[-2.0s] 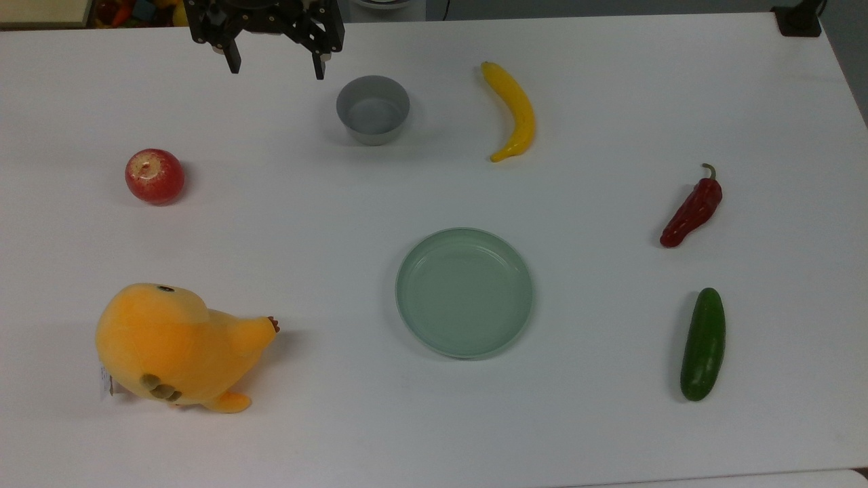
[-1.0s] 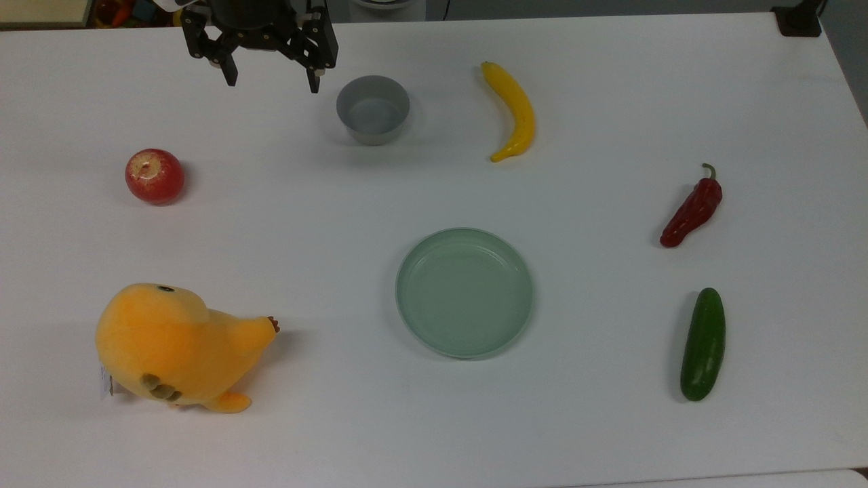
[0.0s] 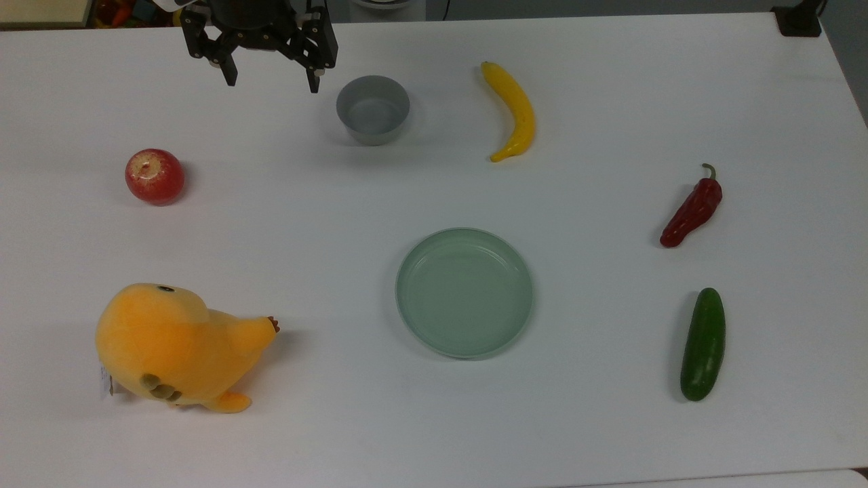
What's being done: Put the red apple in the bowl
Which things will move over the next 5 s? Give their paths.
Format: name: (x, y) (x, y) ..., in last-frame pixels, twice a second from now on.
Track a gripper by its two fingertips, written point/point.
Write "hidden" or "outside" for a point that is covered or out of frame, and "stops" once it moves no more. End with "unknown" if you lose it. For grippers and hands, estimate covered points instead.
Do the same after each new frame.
gripper: (235, 82)/(309, 89) (234, 81)/(309, 89) (233, 81)/(308, 89) (227, 82)/(301, 90) (159, 73)/(234, 78) (55, 82)/(126, 85) (93, 132)/(156, 131) (125, 183)/(186, 182) (124, 183)/(185, 183) (121, 181)/(182, 185) (127, 183)/(176, 187)

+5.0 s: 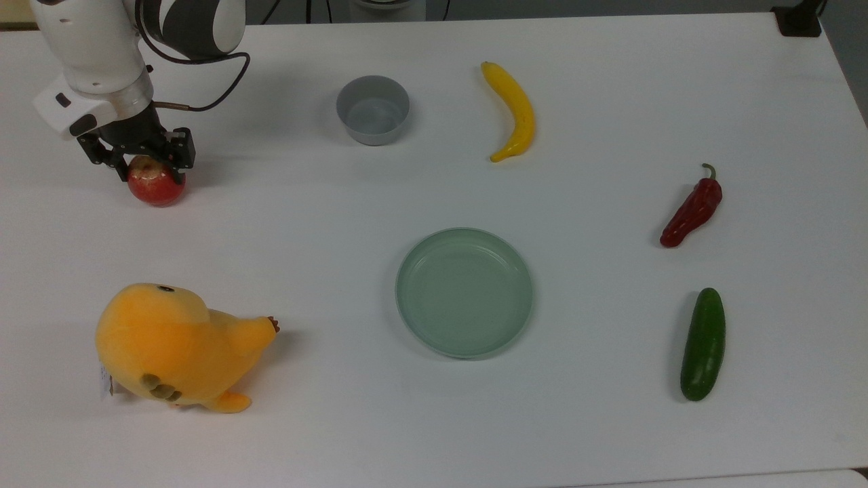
red apple: (156, 179) (144, 155) (162, 122) (180, 92) (238, 58) (305, 40) (347, 51) (366, 81) (370, 96) (377, 101) (369, 111)
gripper: (127, 183)/(176, 187) (115, 159)/(166, 164) (123, 118)/(178, 124) (127, 82)/(183, 89) (218, 66)/(274, 69) (283, 41)/(335, 43) (325, 57)/(373, 57) (346, 96)/(392, 95) (349, 108)/(393, 107) (342, 105)/(397, 104) (337, 101)/(395, 100)

